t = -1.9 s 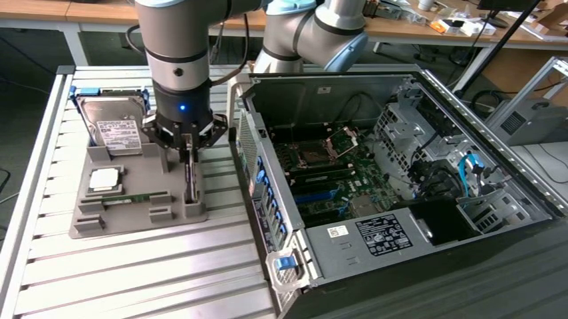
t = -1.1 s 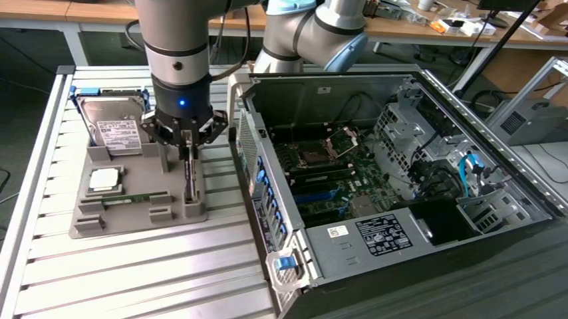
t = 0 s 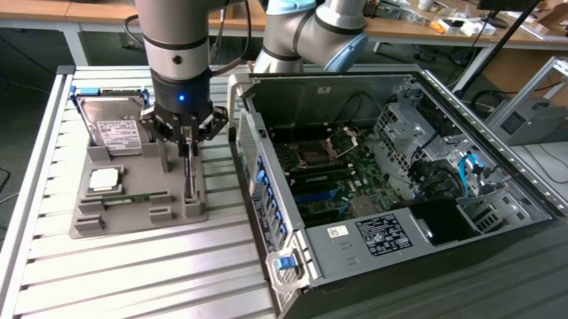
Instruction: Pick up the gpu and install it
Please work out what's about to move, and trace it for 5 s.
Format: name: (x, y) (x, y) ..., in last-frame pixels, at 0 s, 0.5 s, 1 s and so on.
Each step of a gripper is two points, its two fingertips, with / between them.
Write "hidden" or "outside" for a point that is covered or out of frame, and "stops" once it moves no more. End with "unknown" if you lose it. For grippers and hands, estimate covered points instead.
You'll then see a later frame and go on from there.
slim graphics card: (189, 165) (189, 163) (189, 161) (189, 160) (189, 158) (189, 157) (189, 155) (189, 154) (189, 152) stops
gripper: (195, 152)/(185, 152) (195, 150)/(184, 151) (195, 148)/(184, 148) (195, 146)/(184, 147) (195, 145)/(184, 145) (195, 143)/(184, 144) (194, 142)/(184, 142) (194, 140)/(183, 141) (194, 138)/(183, 139) (194, 136)/(183, 136) (194, 133)/(183, 134)

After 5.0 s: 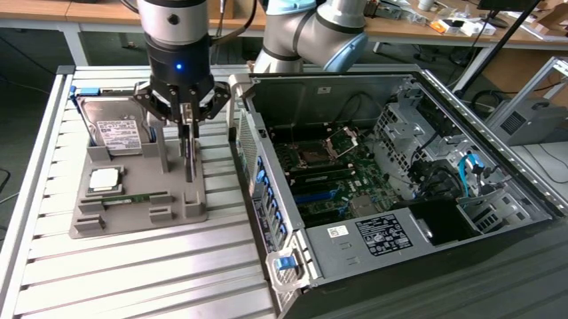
slim graphics card: (188, 148) (188, 146) (188, 145) (188, 143) (188, 141) (188, 139) (188, 137) (188, 136) (188, 134) stops
gripper: (194, 133)/(183, 134) (194, 132)/(183, 132) (194, 130)/(183, 130) (194, 128)/(182, 128) (194, 126)/(182, 127) (193, 124)/(182, 125) (193, 123)/(182, 123) (193, 121)/(182, 121) (193, 119)/(182, 119) stops

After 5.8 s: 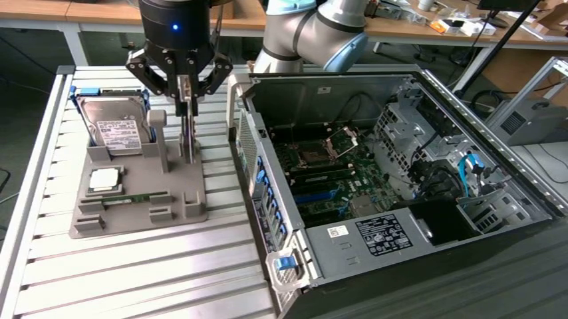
slim graphics card: (187, 126) (187, 124) (187, 122) (187, 120) (186, 117) (186, 114) (186, 112) (186, 109) (186, 106) (186, 104) (186, 101)
gripper: (193, 112)/(181, 112) (193, 109)/(181, 109) (193, 107)/(180, 107) (192, 105)/(180, 105) (192, 103)/(180, 103) (192, 100)/(180, 100) (192, 97)/(180, 98) (192, 95)/(179, 95) (192, 93)/(179, 93) (192, 90)/(179, 90) (192, 87)/(179, 87)

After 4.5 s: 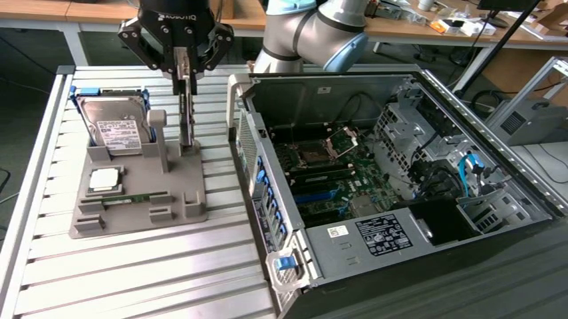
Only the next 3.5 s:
slim graphics card: (186, 104) (186, 101) (186, 99) (186, 97) (185, 94) (185, 92) (185, 89) (185, 87)
gripper: (192, 90)/(179, 90) (192, 87)/(179, 87) (191, 85)/(178, 85) (191, 83)/(178, 83) (191, 81)/(178, 81) (191, 79)/(178, 79) (191, 77)/(178, 77) (191, 75)/(178, 75)

